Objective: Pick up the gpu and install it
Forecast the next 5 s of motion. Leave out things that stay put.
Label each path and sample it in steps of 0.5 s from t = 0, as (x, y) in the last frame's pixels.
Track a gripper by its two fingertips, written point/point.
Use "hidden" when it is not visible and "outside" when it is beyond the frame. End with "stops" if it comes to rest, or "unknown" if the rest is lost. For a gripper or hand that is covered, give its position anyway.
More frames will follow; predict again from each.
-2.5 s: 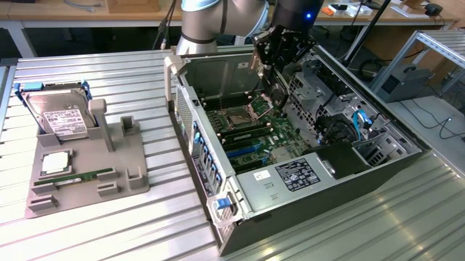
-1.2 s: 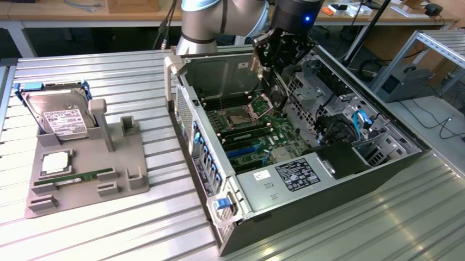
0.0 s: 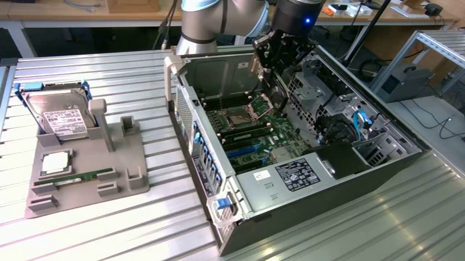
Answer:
gripper: (275, 79)/(268, 79) (275, 79)/(268, 80) (275, 79)/(268, 80) (276, 80)/(269, 81) (277, 80)/(270, 81) (277, 81)/(271, 82) (278, 83)/(271, 83) (279, 86)/(272, 86) (278, 88)/(272, 89) stops

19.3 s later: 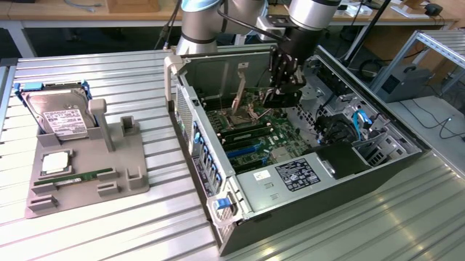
graphics card: (267, 98) (267, 99) (267, 100) (267, 101) (268, 103) (269, 104) (270, 105) stops
gripper: (271, 93)/(274, 98) (271, 94)/(274, 99) (271, 94)/(274, 99) (272, 96)/(276, 101) (273, 98)/(277, 103) (274, 99)/(278, 104) (275, 100)/(279, 105) (276, 101)/(279, 106) (276, 102)/(280, 107) stops

